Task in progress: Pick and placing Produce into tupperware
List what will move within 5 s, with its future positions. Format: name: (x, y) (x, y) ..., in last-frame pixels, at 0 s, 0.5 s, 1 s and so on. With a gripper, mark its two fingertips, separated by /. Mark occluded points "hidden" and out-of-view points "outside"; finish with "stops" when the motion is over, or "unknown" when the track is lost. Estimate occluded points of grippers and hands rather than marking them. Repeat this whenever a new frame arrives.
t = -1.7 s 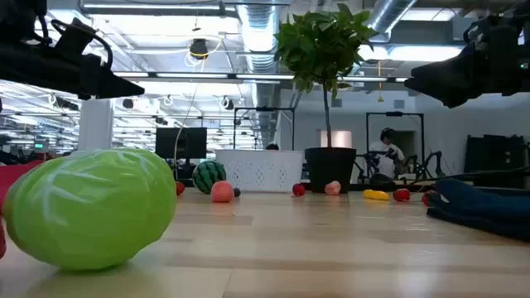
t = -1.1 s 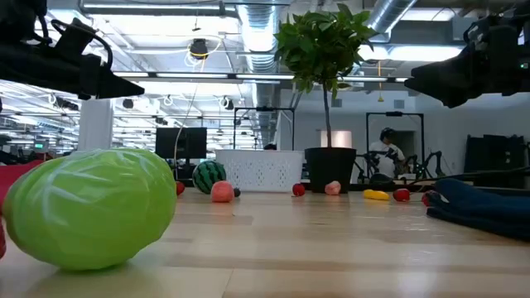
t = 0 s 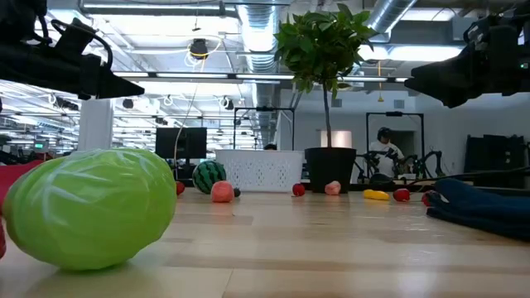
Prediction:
robot's left gripper: (143, 93)/(144, 93) (143, 93)/(144, 93) (144, 84)/(145, 87) (144, 76)/(143, 78) outside (146, 82)/(147, 78) (146, 91)/(147, 88) stops
robot's right gripper: (411, 76)/(404, 86) (411, 76)/(404, 86) (409, 85)/(404, 80) (418, 65)/(406, 74) (422, 43)/(408, 70) (404, 79)/(404, 99) (399, 116)/(403, 131) (413, 148)/(422, 168) (420, 168)/(439, 185) (410, 183)/(429, 199) (413, 189)/(414, 189)

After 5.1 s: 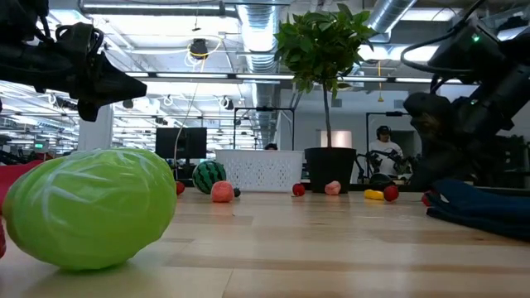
red cherry with stem: (391, 193) (357, 153) (317, 132) (277, 135) (270, 144) hidden hidden hidden hidden hidden hidden
robot's right gripper: (411, 187)/(412, 188) (374, 147)/(374, 147) (332, 132)/(332, 132) (285, 132)/(285, 133) (279, 147)/(280, 147) (275, 146)/(279, 147) (261, 104)/(265, 106) (319, 102)/(321, 102) (375, 138)/(383, 139) (392, 157)/(402, 157) (387, 174)/(396, 173)

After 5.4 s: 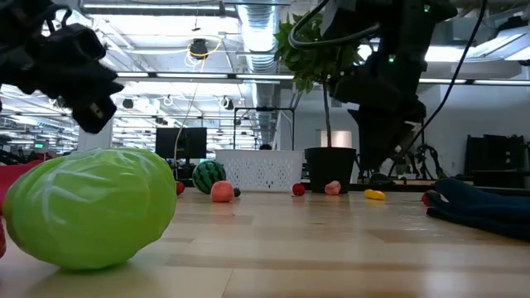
red strawberry: hidden hidden hidden hidden hidden hidden hidden hidden (206, 109) (226, 118) (246, 128)
robot's left gripper: (120, 91)/(114, 83) (88, 110)/(75, 96) (120, 117)/(100, 100) (99, 150)/(71, 133) (88, 179)/(59, 165) (89, 196)/(62, 186) (77, 181)/(75, 180) (127, 152)/(127, 152) (200, 78)/(200, 78) (223, 75)/(223, 75) (239, 96)/(239, 96)
robot's right gripper: (366, 168)/(374, 167) (357, 166)/(366, 165) (300, 146)/(301, 147) (355, 52)/(345, 72) (365, 65)/(352, 84) stops

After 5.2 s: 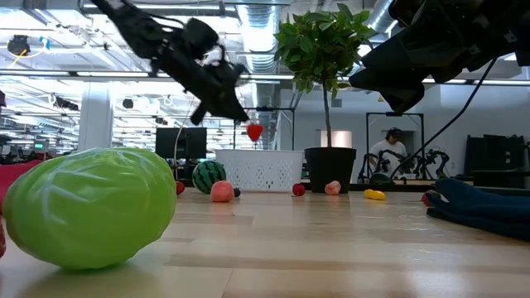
robot's left gripper: (249, 121)/(249, 121) (252, 145)/(253, 145) (244, 132)/(251, 128) (238, 102)/(242, 97) (219, 128)/(222, 124) (217, 160)/(220, 157) (222, 176)/(223, 173) (228, 182)/(229, 180) (227, 182)/(228, 181) (219, 187)/(220, 187) (215, 189)/(216, 189)
robot's right gripper: (365, 63)/(352, 83) (374, 66)/(359, 86) (374, 69)/(360, 88) (375, 73)/(361, 92) (375, 72)/(361, 92) (375, 70)/(361, 90) (374, 67)/(360, 88) stops

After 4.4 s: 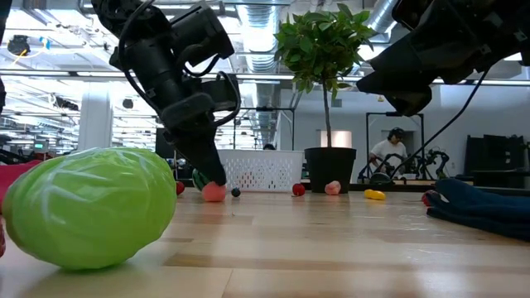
pink peach: (214, 191) (214, 191) (223, 192) (235, 188) (249, 166) (250, 141) hidden hidden hidden hidden hidden
robot's left gripper: (221, 186)/(222, 186) (216, 189)/(217, 189) (218, 196)/(219, 196) (231, 193)/(231, 192) (249, 165)/(249, 166) (251, 137)/(251, 139) (247, 125)/(248, 127) (238, 136)/(240, 136) (237, 137)/(241, 136) (239, 125)/(244, 122) (240, 36)/(241, 21)

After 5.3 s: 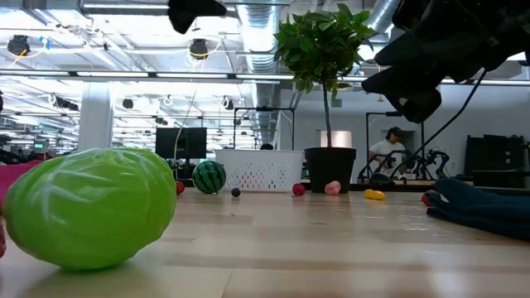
small dark red fruit: (431, 199) (431, 199) (431, 199) (431, 199) (431, 199) (431, 199) (431, 199) (432, 199) (369, 156) (333, 131) (307, 112)
robot's left gripper: (226, 9)/outside (205, 2)/outside (195, 25)/(189, 1) (197, 36)/(193, 13) (197, 36)/(193, 13) (197, 37)/(193, 14) (195, 42)/(192, 19) stops
robot's right gripper: (378, 61)/(365, 87) (360, 52)/(352, 78) (355, 139)/(362, 150) (383, 145)/(388, 148) (400, 155)/(407, 157) (409, 174)/(417, 175) (414, 205)/(420, 202) (414, 203)/(414, 203) (354, 158)/(354, 158) (292, 118)/(292, 118) (282, 114)/(282, 114)

